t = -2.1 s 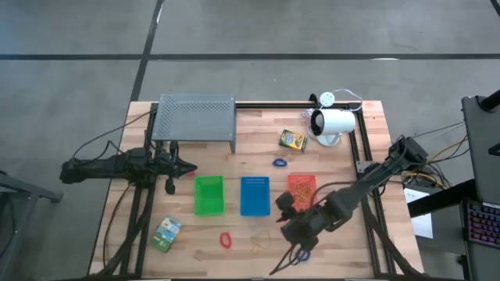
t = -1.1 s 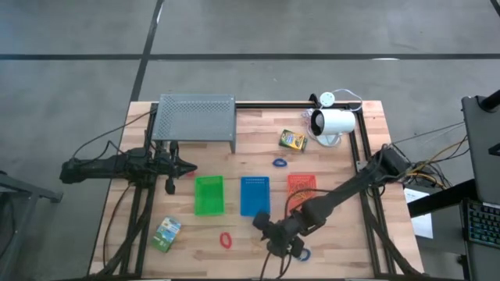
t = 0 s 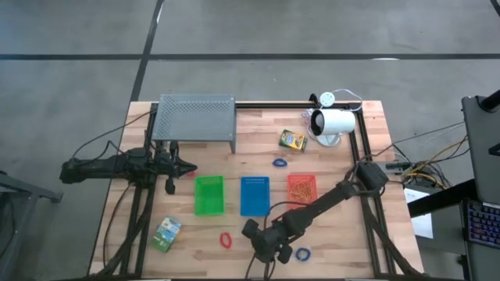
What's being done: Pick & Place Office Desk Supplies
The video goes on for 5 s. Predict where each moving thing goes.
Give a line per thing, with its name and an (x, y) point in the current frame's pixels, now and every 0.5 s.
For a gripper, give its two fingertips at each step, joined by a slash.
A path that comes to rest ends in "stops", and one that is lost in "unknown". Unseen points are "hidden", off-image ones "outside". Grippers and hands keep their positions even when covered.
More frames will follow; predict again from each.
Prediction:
yellow rubber band: hidden hidden hidden hidden hidden hidden hidden hidden (258, 237) (267, 223) (282, 207)
robot's right gripper: (259, 252)/(254, 248) (260, 251)/(255, 247) (260, 249)/(255, 245) (260, 248)/(256, 245) (258, 247)/(258, 246) (257, 247)/(257, 247) (256, 248)/(256, 248) (255, 247)/(255, 247) (257, 236)/(257, 236) (267, 218)/(267, 218) (281, 199)/(281, 199)

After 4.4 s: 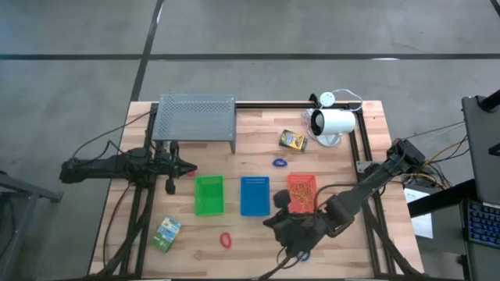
yellow rubber band: (264, 226) (279, 210) (294, 194) (297, 191) (297, 190) (297, 192) hidden hidden hidden hidden hidden
robot's right gripper: (264, 222)/(264, 222) (277, 203)/(277, 203) (300, 186)/(300, 186) (304, 184)/(304, 184) (308, 185)/(308, 185) (306, 192)/(306, 192) (301, 191)/(301, 191) (299, 196)/(299, 196) (296, 198)/(296, 198) (296, 198)/(296, 197) (294, 202)/(297, 196)

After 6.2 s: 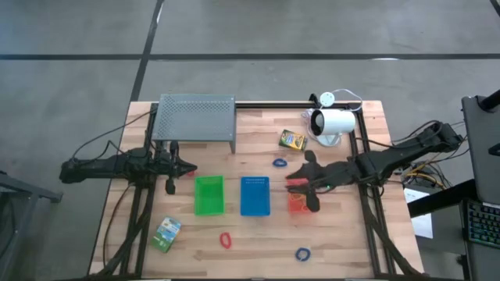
robot's right gripper: (285, 186)/(286, 179) (284, 185)/(283, 177) (284, 179)/(284, 171) (280, 162)/(281, 153) (277, 145)/(278, 137) (284, 135)/(286, 127) (302, 140)/(304, 132) (314, 147)/(316, 140) (315, 151)/(317, 144) stops

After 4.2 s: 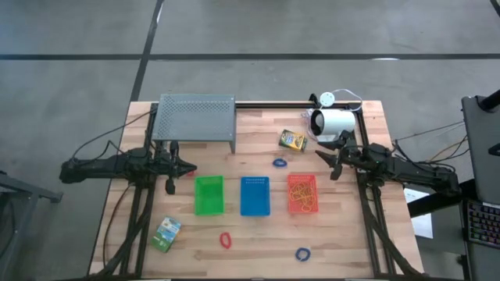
robot's left gripper: (197, 168)/(197, 169) (197, 168)/(197, 169) (197, 168)/(197, 169) (197, 168)/(197, 169) (197, 168)/(197, 169) (197, 167)/(197, 169) (193, 158)/(193, 159) (206, 166)/(206, 167) (203, 183)/(203, 184) (192, 195)/(192, 197) (190, 204)/(190, 208)

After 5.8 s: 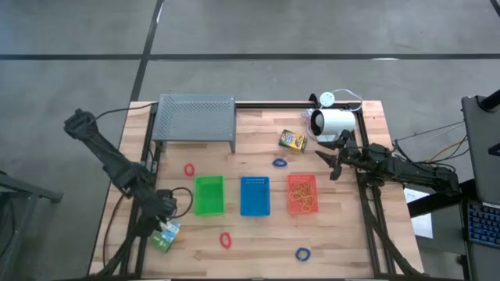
green and light blue box: (166, 234) (166, 234) (166, 234) (166, 234) (167, 235) (169, 236) (171, 236) (176, 230) (183, 219) (204, 211) (225, 202)
robot's left gripper: (166, 223)/(162, 231) (172, 216)/(169, 223) (171, 215)/(168, 222) (171, 219)/(168, 225) (170, 220)/(168, 226) (171, 225)/(170, 226) (172, 224)/(172, 224) (174, 220)/(174, 220) (178, 210)/(178, 210) (192, 203)/(192, 203) (220, 190)/(220, 190)

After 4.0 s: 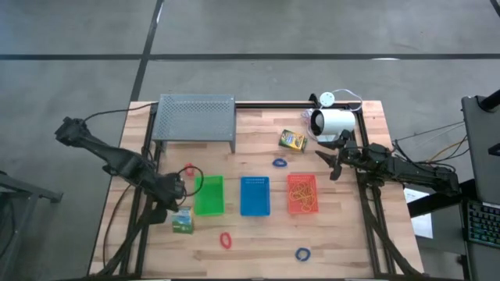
green and light blue box: (183, 219) (204, 211) (225, 202) (244, 196) (252, 198) (256, 198) (253, 201) stops
robot's left gripper: (178, 210)/(178, 210) (192, 203)/(192, 203) (220, 190)/(220, 190) (241, 186)/(241, 186) (246, 188)/(246, 188) (251, 190)/(251, 190) (250, 193)/(250, 193) (249, 190)/(249, 192) (250, 189)/(249, 194) (257, 181)/(255, 187) (254, 160)/(251, 167)

